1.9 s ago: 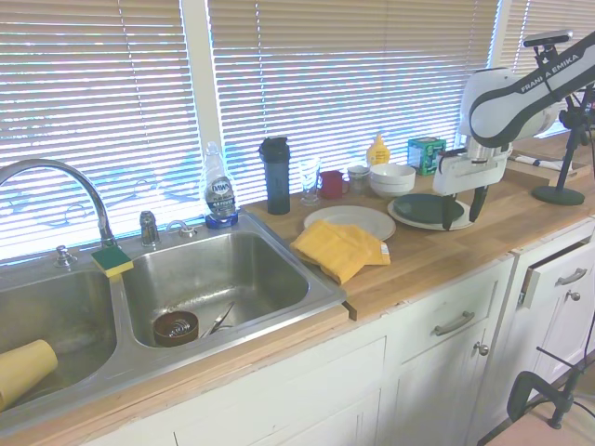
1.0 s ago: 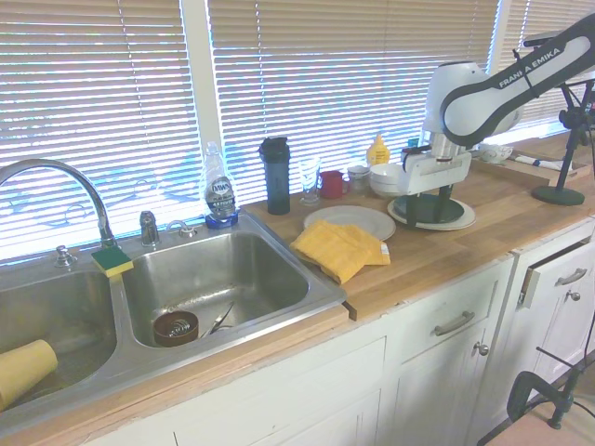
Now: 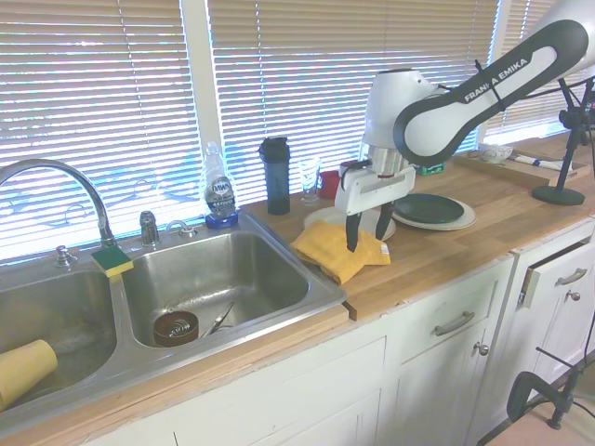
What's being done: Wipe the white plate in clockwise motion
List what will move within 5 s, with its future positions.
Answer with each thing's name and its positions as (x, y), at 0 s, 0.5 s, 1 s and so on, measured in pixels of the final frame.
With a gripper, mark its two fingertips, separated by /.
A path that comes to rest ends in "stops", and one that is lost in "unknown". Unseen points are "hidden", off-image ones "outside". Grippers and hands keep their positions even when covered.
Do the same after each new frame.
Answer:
yellow cloth: (340, 249) (340, 249) (340, 248) (342, 248) (345, 247) (347, 245) (350, 246) (355, 249) (342, 220) (329, 175) (338, 171)
gripper: (379, 235)/(355, 246) (357, 247)/(334, 263) (350, 249)/(331, 271) (354, 243)/(336, 266) (358, 244)/(339, 267) (359, 246)/(341, 265) (356, 253)/(348, 261) (358, 262)/(357, 263) (353, 219)/(351, 220) (340, 165)/(338, 165) (346, 164)/(345, 164)

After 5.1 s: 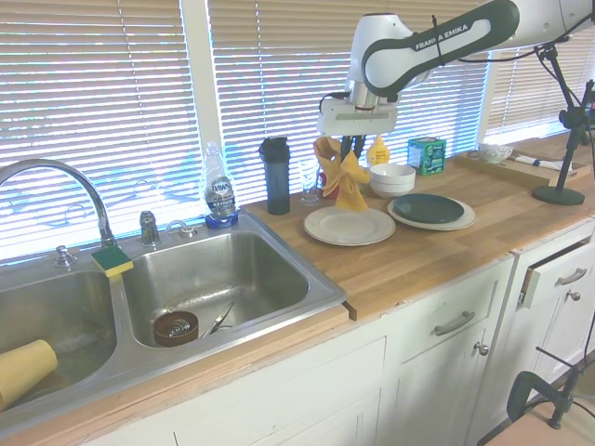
yellow cloth: (341, 173) (354, 202) (352, 215) (345, 216) (356, 215) (366, 216) (358, 227) (347, 227) (337, 220) (345, 213) (358, 215)
gripper: (349, 166)/(348, 166) (361, 195)/(360, 195) (361, 213)/(359, 213) (349, 219)/(347, 220) (354, 212)/(353, 213) (371, 217)/(369, 218) (362, 233)/(360, 233) (345, 236)/(343, 236) (335, 228)/(333, 228) (340, 220)/(339, 220) (356, 213)/(355, 214)

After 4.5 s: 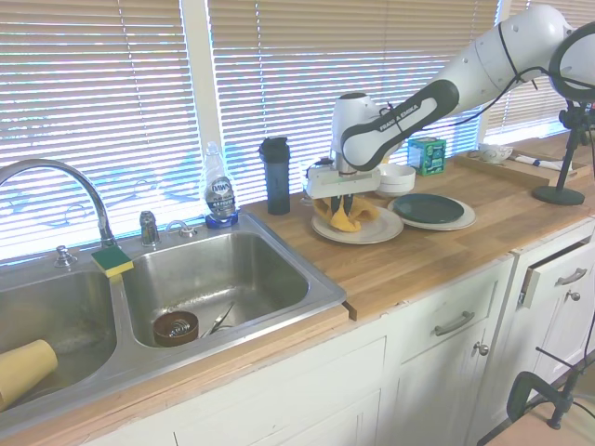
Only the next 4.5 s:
yellow cloth: (345, 213) (358, 215) (371, 218) (372, 222) (356, 221) (327, 214) (294, 206) (280, 209) (279, 215) (280, 217)
gripper: (340, 220)/(339, 220) (356, 213)/(355, 214) (379, 215)/(377, 216) (375, 230)/(373, 230) (361, 226)/(360, 226) (333, 217)/(331, 217) (297, 202)/(296, 202) (273, 201)/(272, 201) (288, 215)/(287, 215) (289, 220)/(287, 220)

